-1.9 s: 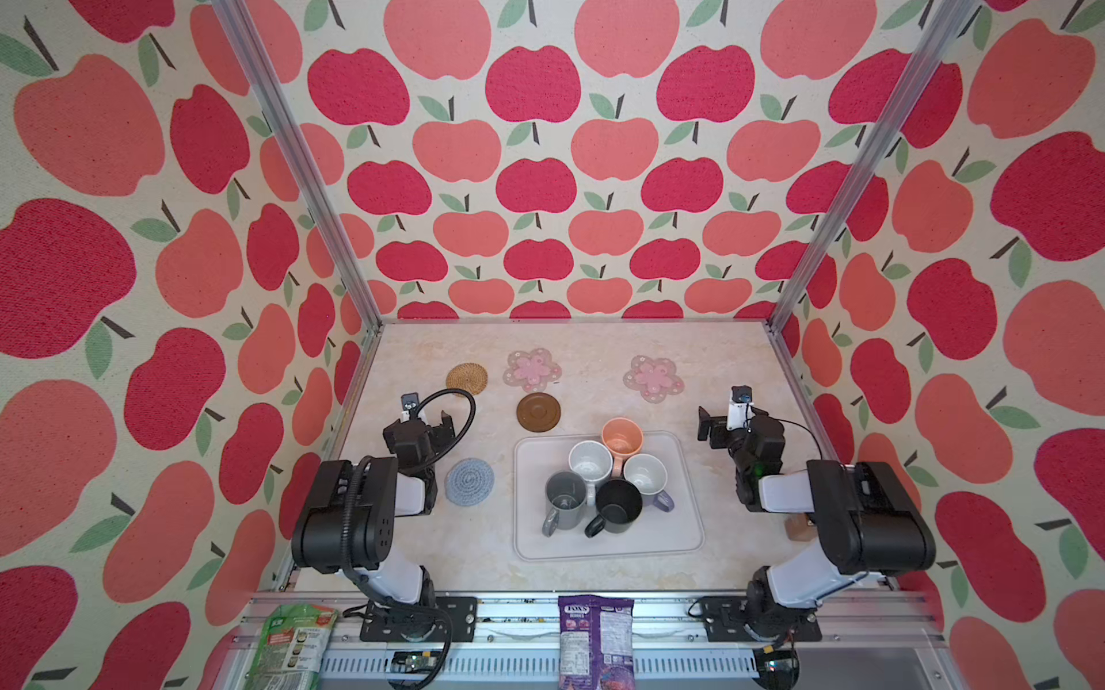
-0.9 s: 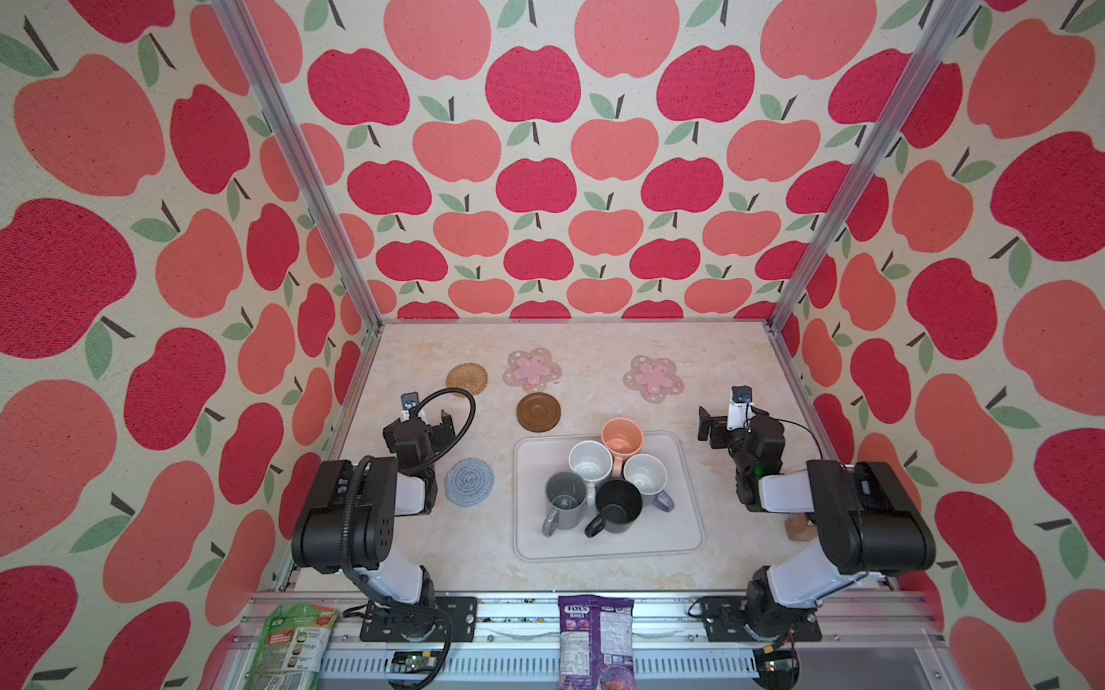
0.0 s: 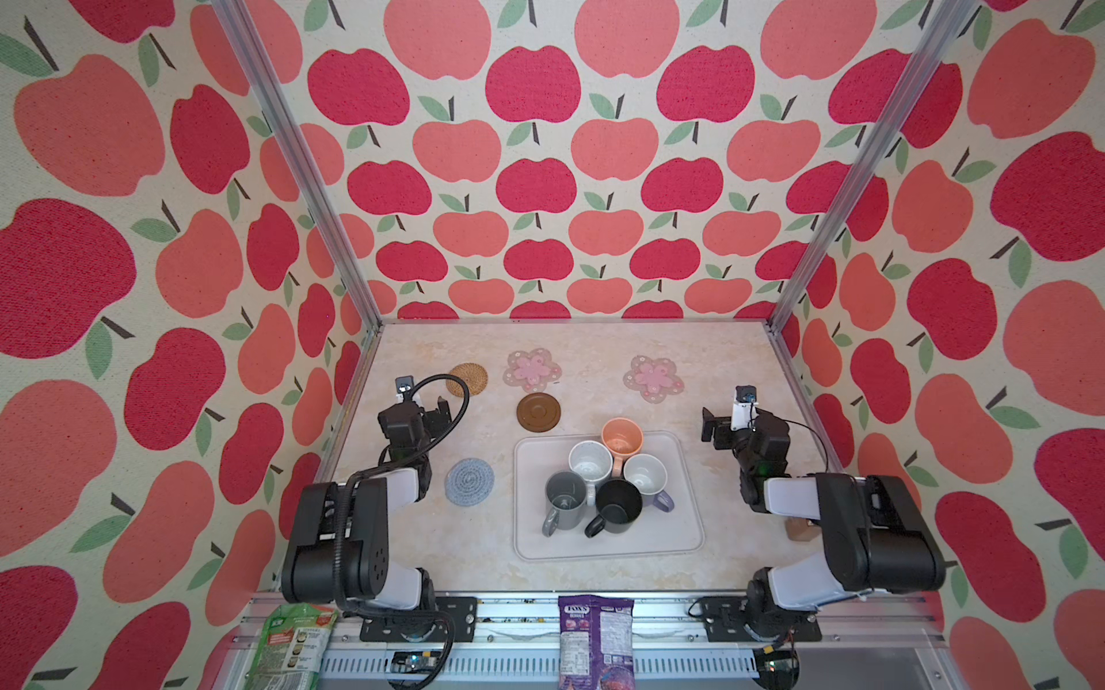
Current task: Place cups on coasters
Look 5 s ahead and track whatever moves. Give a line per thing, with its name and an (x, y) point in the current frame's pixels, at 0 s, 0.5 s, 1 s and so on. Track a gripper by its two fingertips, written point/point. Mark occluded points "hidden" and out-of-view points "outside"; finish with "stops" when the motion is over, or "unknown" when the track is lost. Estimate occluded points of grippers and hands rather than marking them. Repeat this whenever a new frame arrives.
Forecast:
pink flower-shaped coaster: (653, 378) (653, 378) (653, 378) (653, 378) (653, 378) (653, 378) (653, 378) (653, 378) (653, 378) (677, 386) (687, 390)
left gripper: (442, 398)/(428, 400) (433, 359)/(420, 361) (454, 348)/(442, 348) (472, 361)/(465, 352) (488, 370)/(482, 354) (498, 373)/(492, 356) (509, 375)/(502, 358) (512, 375)/(505, 358) (511, 374)/(504, 357) (516, 376)/(511, 359) (521, 376)/(514, 359)
right gripper: (703, 435)/(704, 409) (713, 411)/(716, 381) (689, 402)/(685, 373) (664, 397)/(660, 370) (646, 390)/(641, 366) (637, 381)/(633, 359) (628, 373)/(625, 351) (626, 370)/(622, 350) (627, 373)/(623, 352) (651, 376)/(649, 355) (661, 378)/(661, 357)

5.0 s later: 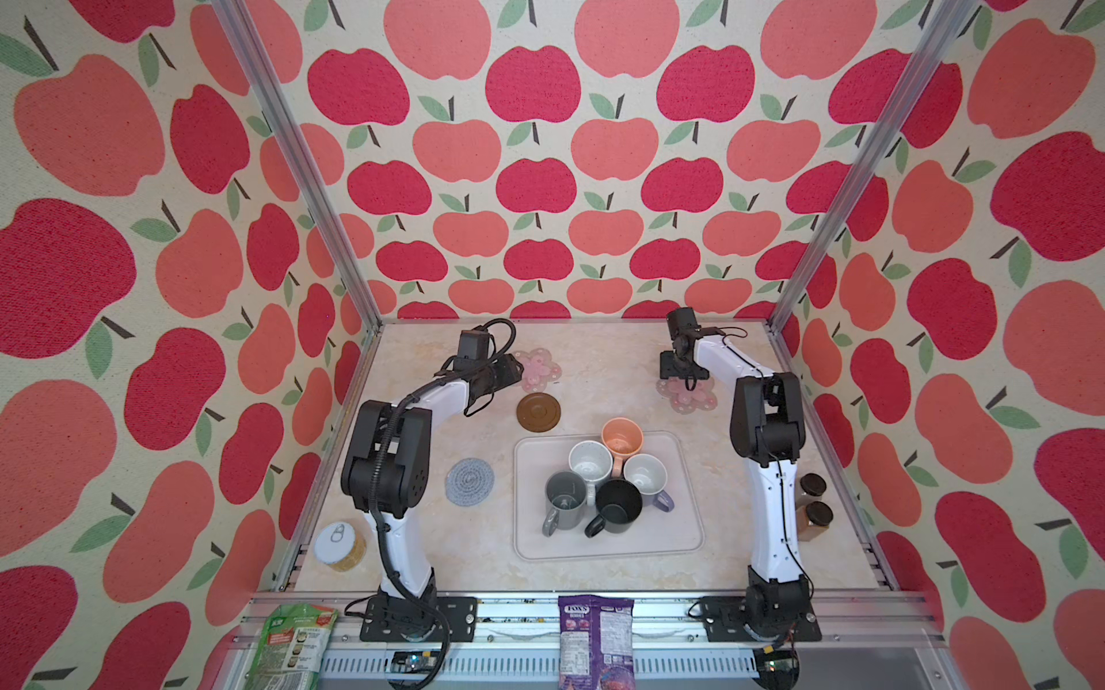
dark brown round coaster: (539, 412) (539, 412) (539, 412) (539, 412) (539, 412) (548, 410) (567, 403) (578, 398) (578, 398) (578, 398) (588, 397)
left gripper: (521, 376)/(514, 359) (521, 379)/(514, 361) (520, 381)/(514, 362) (525, 390)/(521, 371) (527, 407)/(525, 391) (536, 412)/(535, 396) (555, 407)/(553, 392) (554, 393)/(548, 377) (523, 375)/(514, 359) (508, 378)/(500, 363) (504, 382)/(496, 365)
right gripper: (661, 378)/(661, 357) (662, 379)/(662, 357) (663, 379)/(663, 357) (644, 387)/(643, 363) (638, 390)/(637, 365) (637, 395)/(636, 373) (624, 394)/(624, 371) (602, 392)/(602, 371) (581, 396)/(578, 376) (579, 398)/(575, 379) (589, 397)/(585, 378)

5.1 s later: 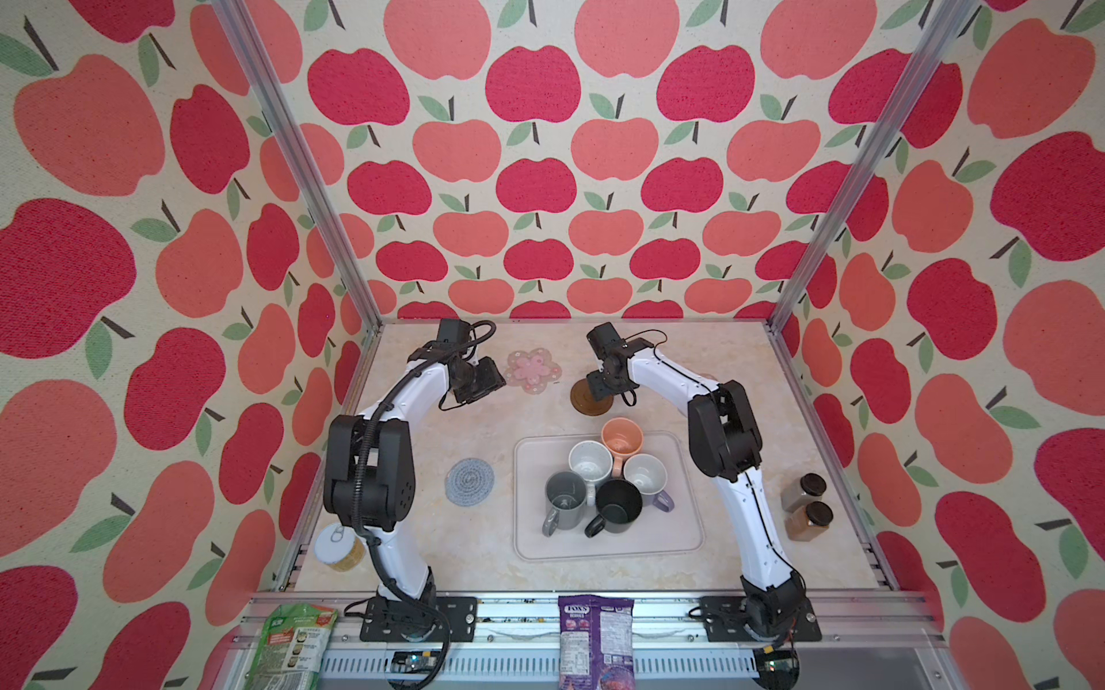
dark brown round coaster: (591, 397) (611, 394) (632, 392) stops
left gripper: (504, 383)/(495, 366) (502, 385)/(494, 368) (501, 388)/(492, 371) (494, 386)/(486, 370) (483, 383)/(476, 369) (472, 380)/(466, 368) (482, 374)/(475, 362) (482, 395)/(475, 385) (478, 390)/(473, 378) (484, 376)/(478, 365) (505, 366)/(498, 352)
right gripper: (592, 397)/(587, 378) (613, 394)/(610, 374) (634, 392)/(632, 371) (635, 391)/(633, 370) (633, 390)/(632, 368) (632, 388)/(630, 366) (625, 388)/(623, 366) (618, 388)/(616, 366) (613, 386)/(611, 367) (594, 390)/(595, 371) (574, 390)/(577, 373)

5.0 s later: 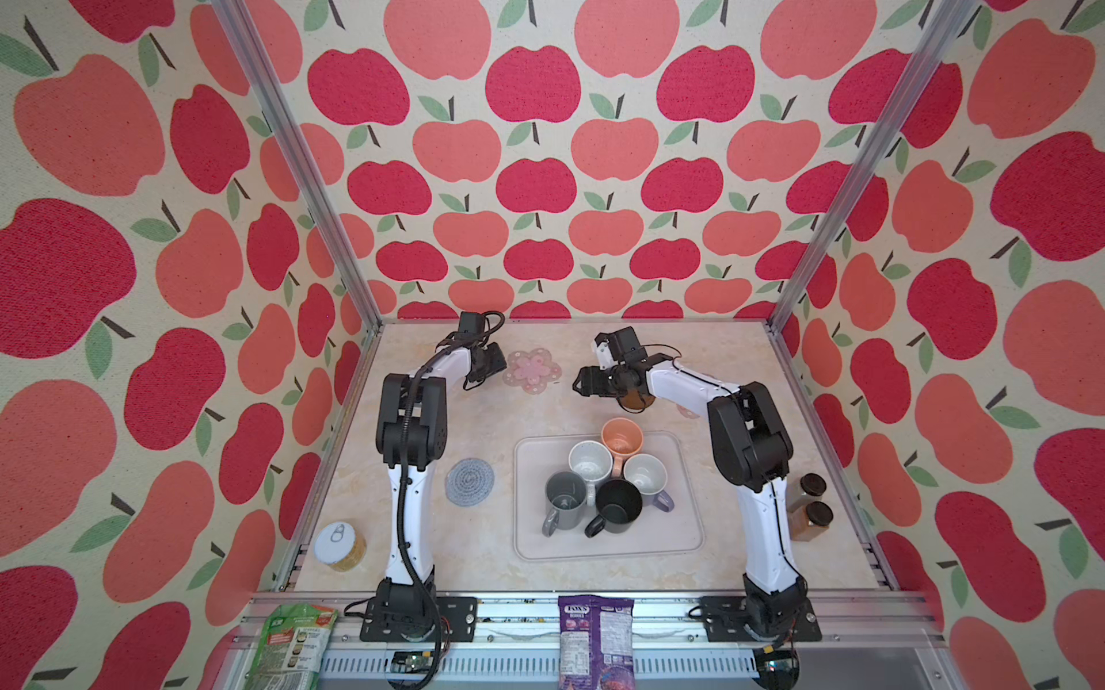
pink flower-shaped coaster: (532, 369) (532, 369) (532, 369) (529, 374) (523, 383) stops
left gripper: (504, 366)/(497, 352) (515, 364)/(506, 351) (520, 369)/(511, 357) (518, 379)/(508, 368) (509, 394)/(499, 382) (504, 396)/(493, 384) (503, 392)/(493, 379) (503, 387)/(492, 375) stops
right gripper: (575, 390)/(578, 373) (555, 393)/(561, 376) (546, 384)/(553, 369) (539, 386)/(547, 372) (534, 398)/(542, 383) (530, 400)/(539, 385) (528, 397)/(536, 381) stops

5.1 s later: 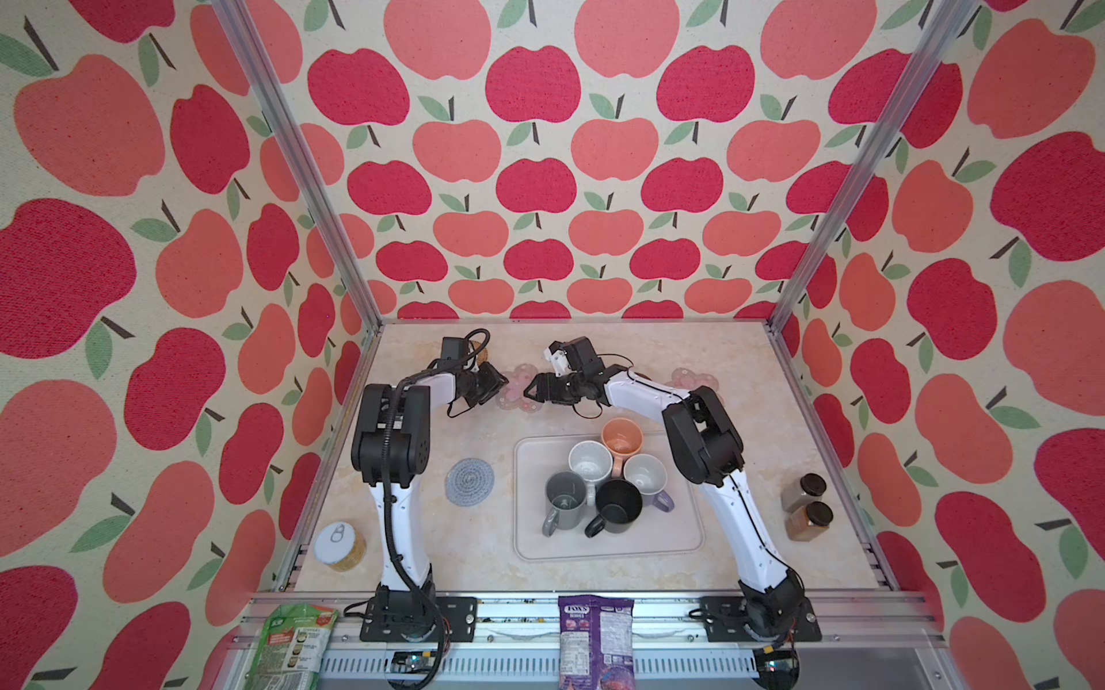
pink flower-shaped coaster: (520, 388) (516, 390) (507, 395) (498, 397) (489, 397) stops
left gripper: (508, 381)/(497, 369) (505, 390)/(494, 378) (490, 396)/(480, 383) (486, 404)/(476, 390) (477, 402)/(466, 390) (473, 402)/(463, 390) (467, 397)/(457, 384) (461, 380)/(451, 366) (462, 361)/(455, 345) (472, 354)/(467, 341) (479, 349)/(475, 338)
right gripper: (523, 395)/(532, 379) (522, 395)/(531, 380) (509, 402)/(518, 386) (505, 397)/(514, 381) (495, 400)/(504, 385) (492, 397)/(501, 381) (491, 399)/(500, 383) (510, 396)/(518, 381) (543, 383)/(551, 369) (561, 379)/(565, 362) (575, 379)/(577, 362)

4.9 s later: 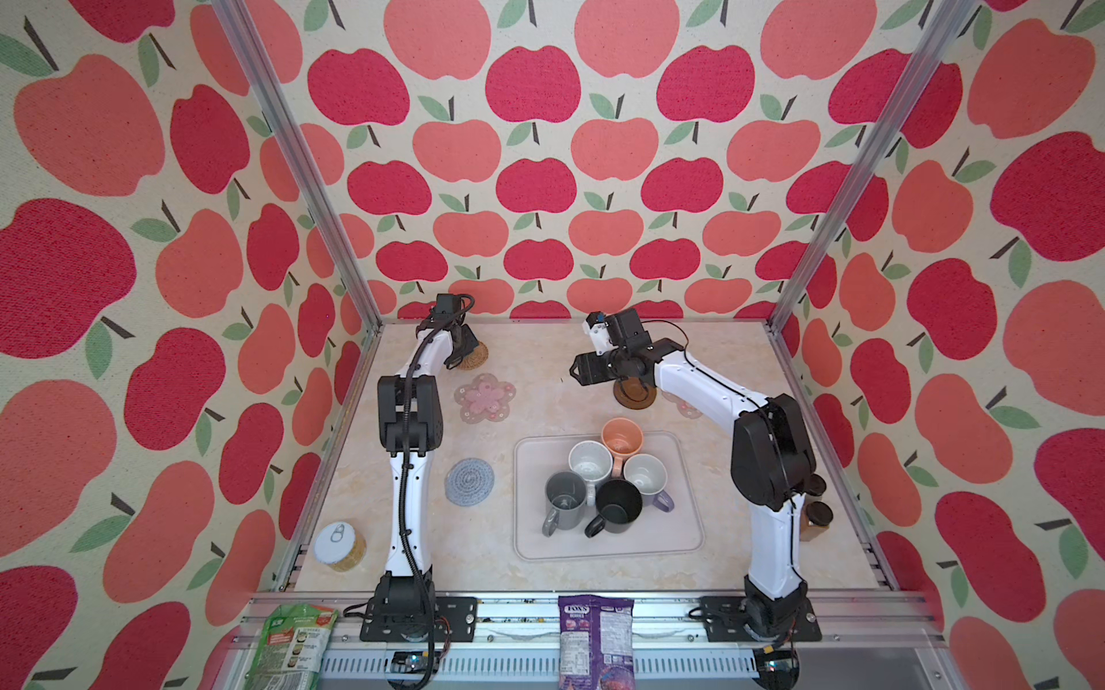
tan woven round coaster: (466, 355) (487, 352) (523, 362) (559, 372) (575, 385) (585, 390) stops
left gripper: (475, 350)/(471, 340) (495, 345)/(490, 333) (529, 355)/(524, 343) (563, 365)/(558, 353) (577, 378)/(572, 366) (589, 383)/(584, 369) (591, 383)/(585, 371) (591, 385)/(585, 371) (588, 382)/(583, 368) (550, 350)/(542, 336) (514, 404)/(509, 388)
right gripper: (573, 378)/(575, 361) (584, 386)/(584, 367) (594, 390)/(593, 370) (604, 393)/(602, 372) (611, 393)/(610, 373) stops

